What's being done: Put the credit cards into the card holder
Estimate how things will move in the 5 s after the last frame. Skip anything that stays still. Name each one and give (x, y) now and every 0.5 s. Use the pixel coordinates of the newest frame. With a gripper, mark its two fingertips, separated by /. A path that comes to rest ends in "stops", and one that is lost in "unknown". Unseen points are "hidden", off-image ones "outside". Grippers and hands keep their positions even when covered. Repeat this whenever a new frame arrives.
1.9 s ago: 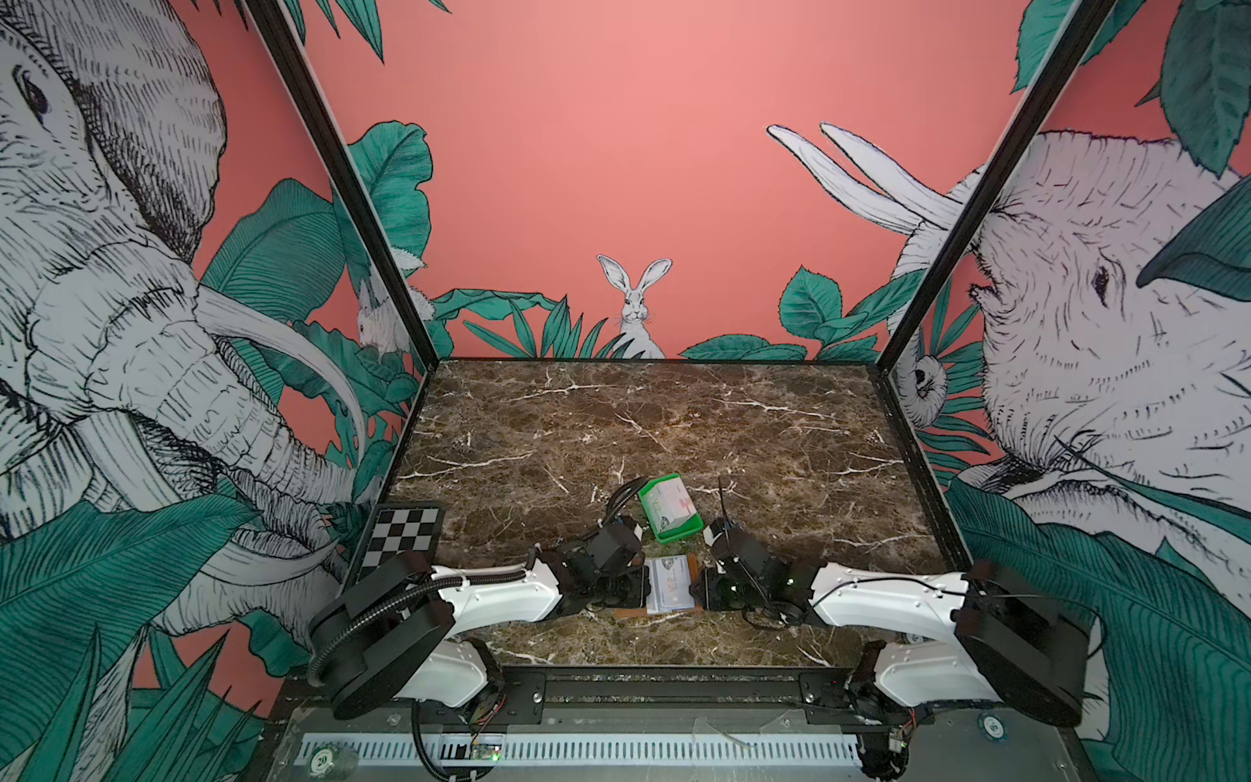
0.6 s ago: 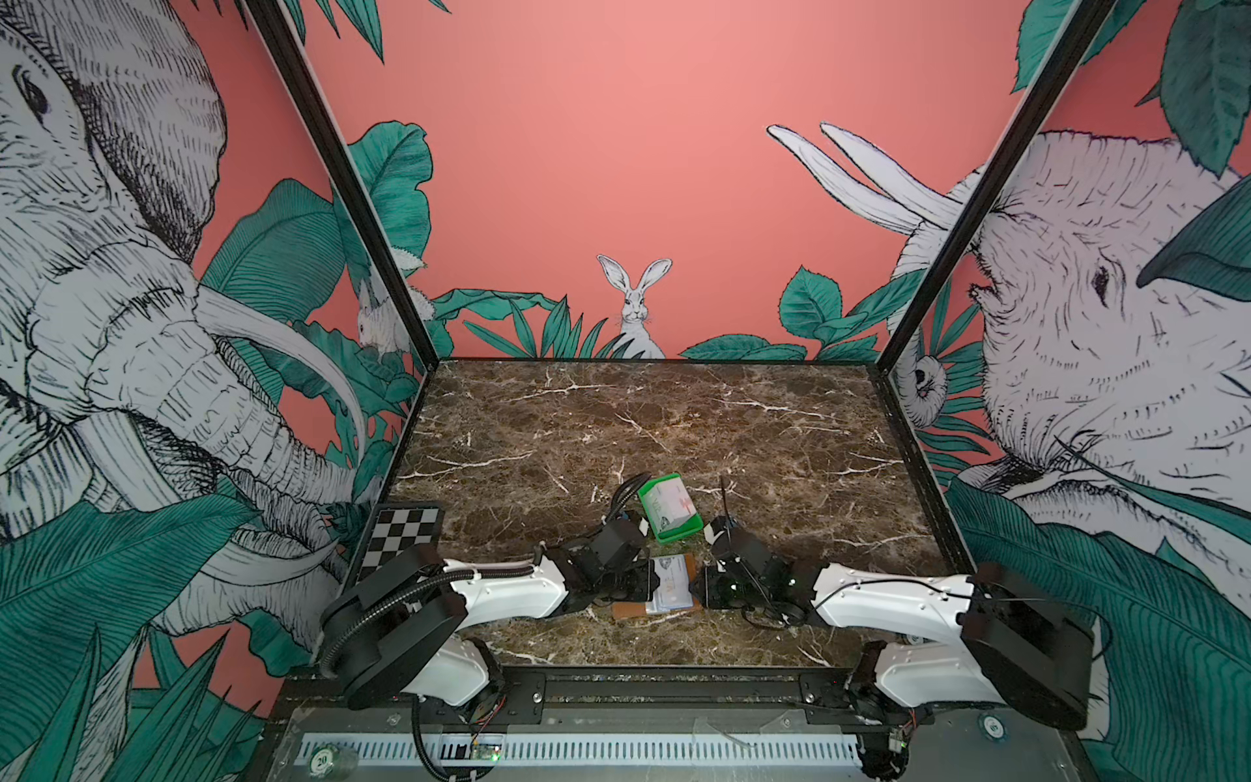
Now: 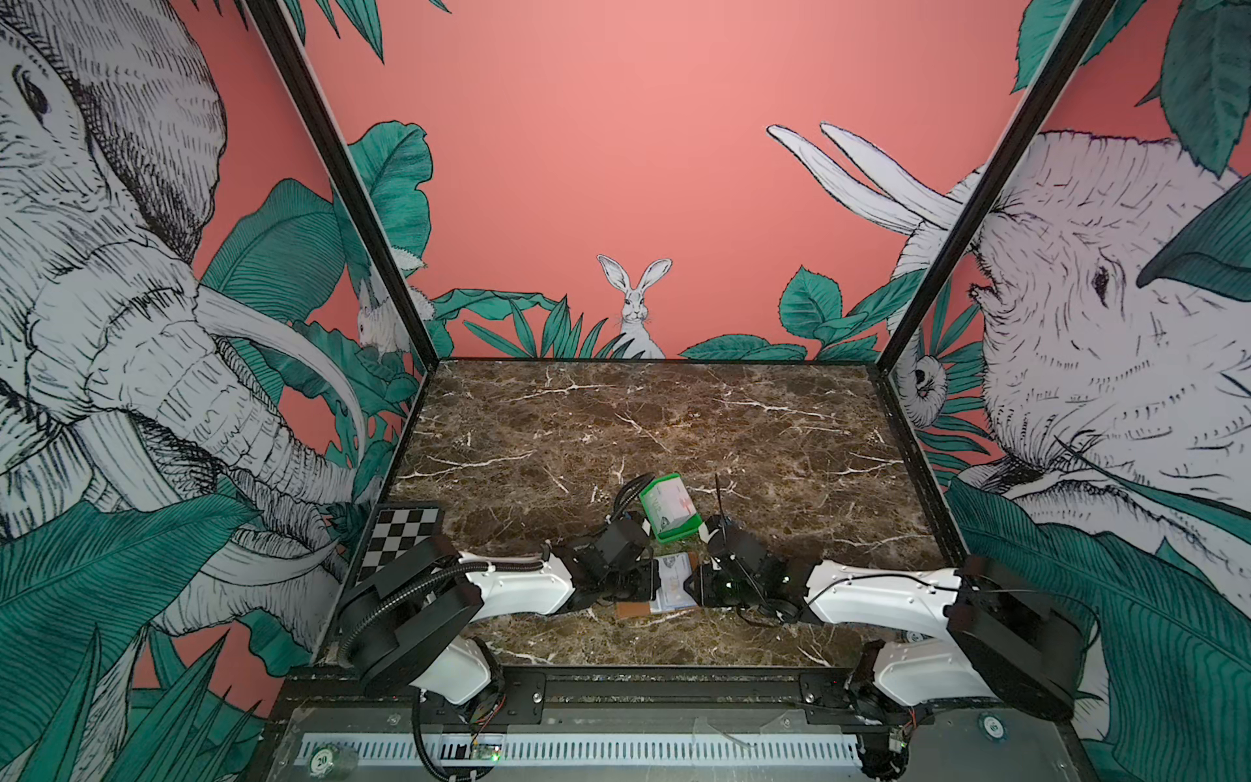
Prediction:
white patterned credit card: (672, 583) (676, 581) (673, 581) (668, 579) (660, 579) (649, 579) (636, 580) (630, 584) stops
robot's left gripper: (659, 584)/(659, 584) (664, 583)/(665, 583) (663, 571)/(666, 571) (652, 584)/(653, 584) (649, 582)/(650, 582) (642, 583)/(643, 582) (636, 584)/(637, 584) (618, 584)/(621, 583) (603, 578)/(610, 576) (637, 531)/(643, 530) (646, 515)/(653, 513)
robot's right gripper: (683, 587)/(693, 587) (679, 585)/(688, 585) (671, 580)/(681, 579) (660, 582)/(674, 579) (650, 582)/(671, 578) (640, 591)/(660, 585) (645, 587)/(666, 582) (663, 585)/(685, 581) (671, 580)/(695, 573) (674, 525)/(709, 519) (663, 520)/(696, 514)

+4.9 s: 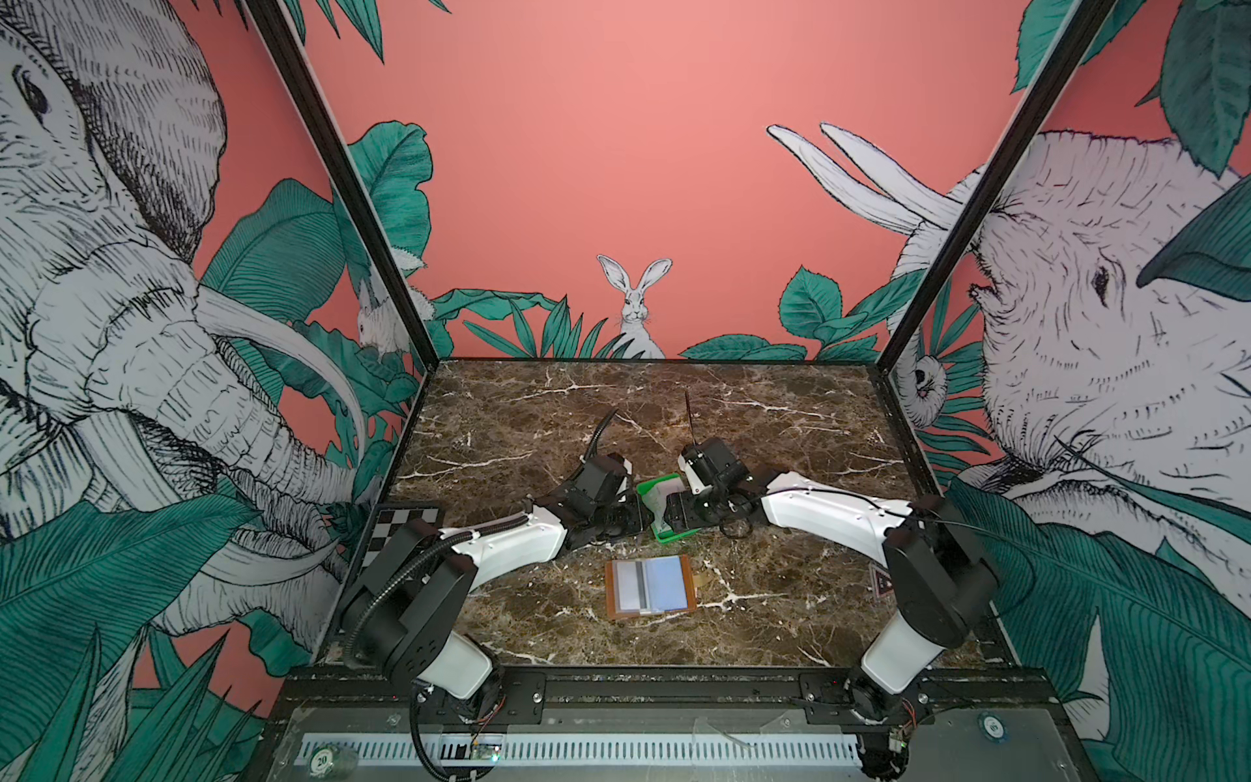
robot's right gripper: (665, 519)/(698, 513) (662, 519)/(694, 514) (665, 517)/(697, 512) (667, 516)/(699, 511) (671, 513)/(703, 508) (676, 511)/(690, 511) (673, 515)/(679, 515) (674, 515)/(676, 515) (675, 513)/(676, 513) (687, 510)/(688, 510) (691, 518)/(692, 518)

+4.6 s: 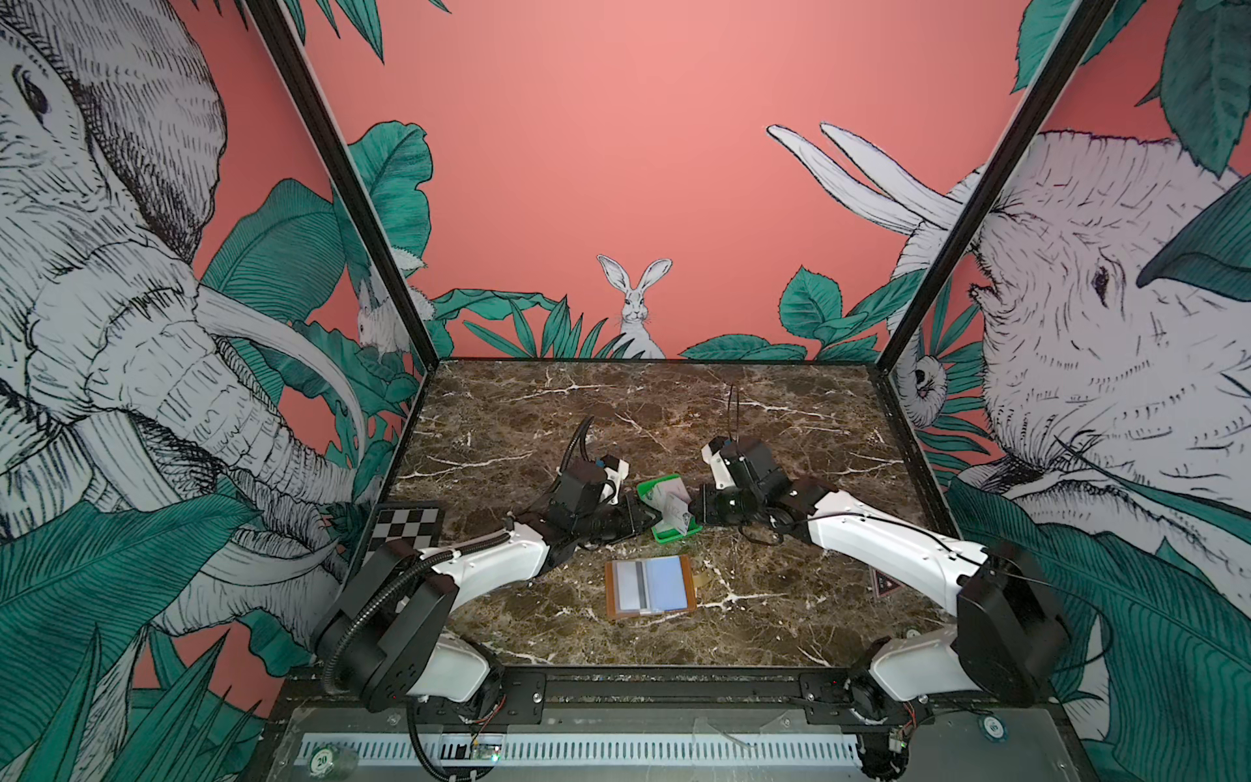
robot's left gripper: (652, 519)/(661, 516) (653, 527)/(661, 523) (653, 530)/(661, 526) (653, 529)/(661, 526) (653, 531)/(659, 527) (655, 523)/(660, 519) (671, 506)/(675, 502) (673, 496)/(676, 493) (675, 489)/(675, 489) (676, 491)/(676, 491) (673, 506)/(673, 506)
robot's right gripper: (688, 508)/(689, 508) (691, 519)/(692, 519) (684, 523)/(688, 523) (674, 521)/(683, 522) (671, 518)/(677, 518) (686, 506)/(688, 506) (689, 493)/(690, 493) (687, 498)/(688, 498) (686, 500)/(687, 501) (680, 503)/(688, 509) (693, 522)/(708, 529)

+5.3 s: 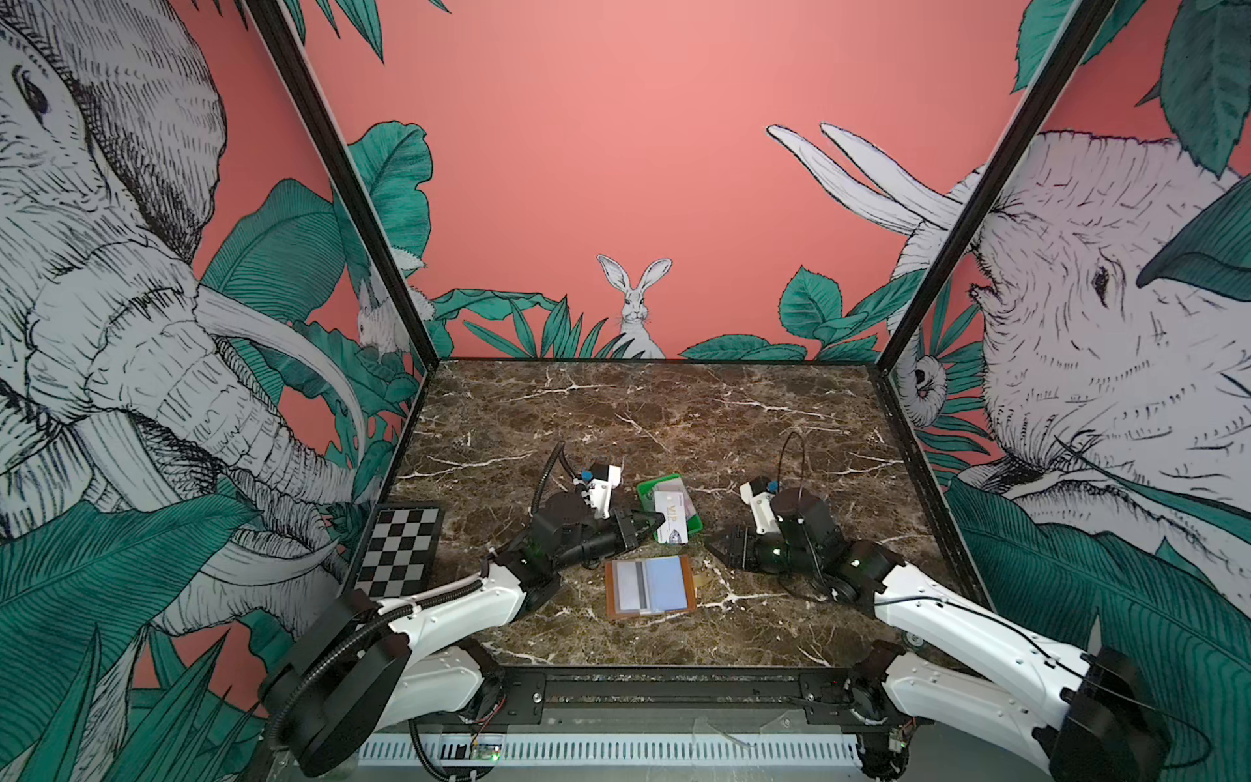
white patterned credit card: (670, 516) (647, 561) (640, 569) (636, 577) (635, 583) (635, 584) (636, 584) (637, 583) stops
robot's left gripper: (664, 519)/(664, 519) (642, 563)/(642, 563) (634, 571)/(634, 571) (633, 576)/(633, 576) (630, 582)/(630, 582) (630, 583)/(630, 583) (634, 579)/(634, 579) stops
robot's right gripper: (704, 546)/(722, 549) (695, 588)/(707, 586) (689, 591)/(700, 590) stops

